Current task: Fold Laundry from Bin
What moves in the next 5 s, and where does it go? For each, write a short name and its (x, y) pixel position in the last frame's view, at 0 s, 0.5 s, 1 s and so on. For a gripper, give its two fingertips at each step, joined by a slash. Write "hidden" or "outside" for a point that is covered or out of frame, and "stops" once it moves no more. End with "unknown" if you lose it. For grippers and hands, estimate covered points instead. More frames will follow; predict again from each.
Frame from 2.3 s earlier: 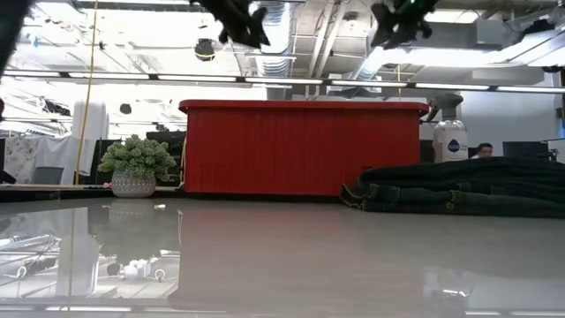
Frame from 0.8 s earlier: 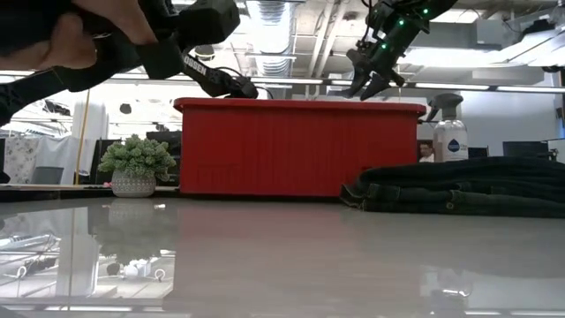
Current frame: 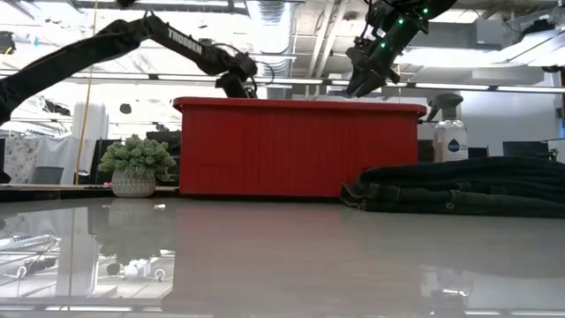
blue striped shirt: hidden hidden hidden hidden hidden (267, 95) (263, 87) (259, 69) (260, 57) (263, 54) (266, 53)
robot's left gripper: (258, 131)/(258, 131) (261, 134)/(262, 136) (247, 148)/(250, 152) (238, 161)/(238, 162) (250, 112)/(250, 112) (266, 58)/(266, 58) (261, 31)/(261, 31) outside outside outside outside
robot's right gripper: (345, 97)/(355, 100) (344, 96)/(353, 99) (343, 95)/(352, 99) (344, 96)/(353, 99) (342, 97)/(351, 100) (316, 88)/(322, 92) (305, 84)/(311, 87) (301, 69)/(305, 70) (293, 54)/(298, 58) (275, 60)/(282, 64) (273, 60)/(273, 61)

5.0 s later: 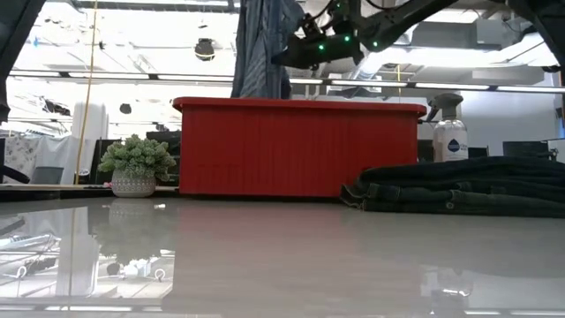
blue striped shirt: (266, 53) (272, 51) (285, 39) (277, 42) (298, 56) (339, 98) (339, 117) (256, 92) (314, 113) (336, 115) (300, 104)
robot's right gripper: (272, 62)/(274, 62) outside outside outside outside outside outside outside outside outside outside

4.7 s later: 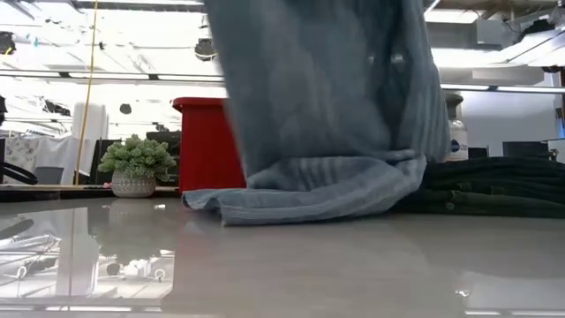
blue striped shirt: (329, 110) (274, 99) (276, 143) (269, 205) (269, 205) (269, 205) (271, 205) (301, 202) (288, 167) (282, 159) (282, 159)
robot's left gripper: outside (87, 7)/(87, 7) (23, 50)/(17, 43) outside (191, 0)/outside (227, 48)/(226, 34) (233, 60)/(231, 48) (241, 64)/(240, 54) (307, 66)/(301, 49) (393, 94)/(376, 61) (411, 135)/(399, 117)
robot's right gripper: outside outside outside (338, 36)/(339, 46) (300, 119)/(321, 126) (319, 149)/(341, 151) (345, 173)/(346, 173) (387, 39)/(387, 39) outside outside outside

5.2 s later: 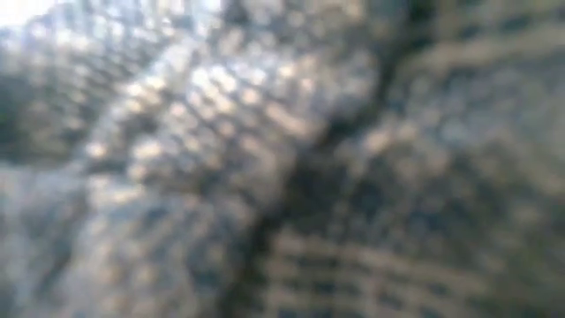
blue striped shirt: (282, 159) (323, 160) (364, 160) (392, 165) (366, 185) (363, 187) stops
robot's left gripper: (413, 164)/(403, 142) (403, 63)/(402, 61) outside (216, 50)/(216, 50) (142, 93)/(140, 91) (222, 28)/(218, 9) (269, 77)/(261, 48) (272, 80)/(258, 50) (281, 128)/(265, 107) (294, 162)/(278, 149) (296, 168)/(289, 162)
robot's right gripper: outside outside outside outside outside (407, 94)/(452, 100) (417, 158)/(463, 170) (389, 201)/(434, 216) (375, 200)/(418, 215) (372, 199)/(415, 215) (384, 208)/(396, 212)

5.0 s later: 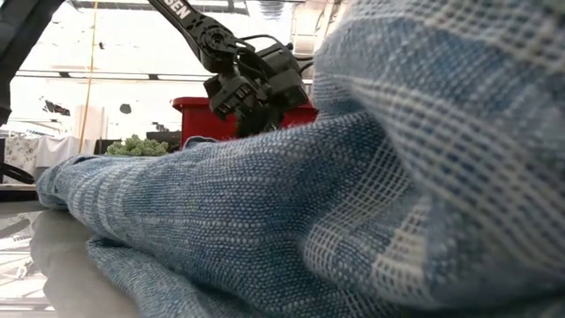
blue striped shirt: (362, 187) (362, 185) (384, 187) (397, 183) (402, 187) (403, 197) (404, 206) (404, 209) (406, 216) stops
robot's left gripper: (296, 168)/(289, 162) (305, 126)/(305, 126) (347, 22)/(347, 22) outside (378, 67)/(378, 67) outside (397, 76)/(397, 76) (378, 77)/(373, 63) (357, 69)/(354, 52) outside outside
robot's right gripper: (384, 208)/(396, 212) (429, 166)/(431, 166) (537, 45)/(539, 46) outside outside outside outside outside outside (440, 82)/(454, 82) (435, 171)/(435, 171)

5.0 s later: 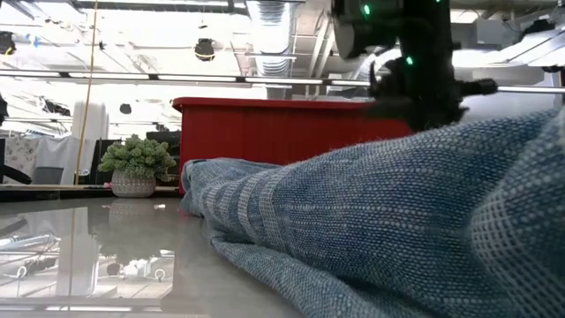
blue striped shirt: (406, 216) (408, 216) (409, 216) (409, 216) (409, 216) (409, 216) (409, 216) (410, 213) (390, 207) (331, 199) (272, 191)
robot's left gripper: outside outside (148, 105)/(146, 93) (140, 151)/(127, 141) (187, 196)/(172, 193) (192, 181)/(186, 175) (200, 185)/(192, 182) (204, 200)/(200, 197) (208, 200)/(208, 200) (155, 208)/(155, 208) (38, 125)/(38, 125)
robot's right gripper: (435, 171)/(435, 171) (493, 176)/(494, 176) (472, 148)/(474, 147) (466, 147)/(469, 146) (466, 147)/(469, 146) (461, 148)/(464, 147) (457, 149)/(460, 148) (433, 155)/(433, 155) (454, 202)/(454, 202) (475, 214)/(475, 214) (475, 214)/(475, 214)

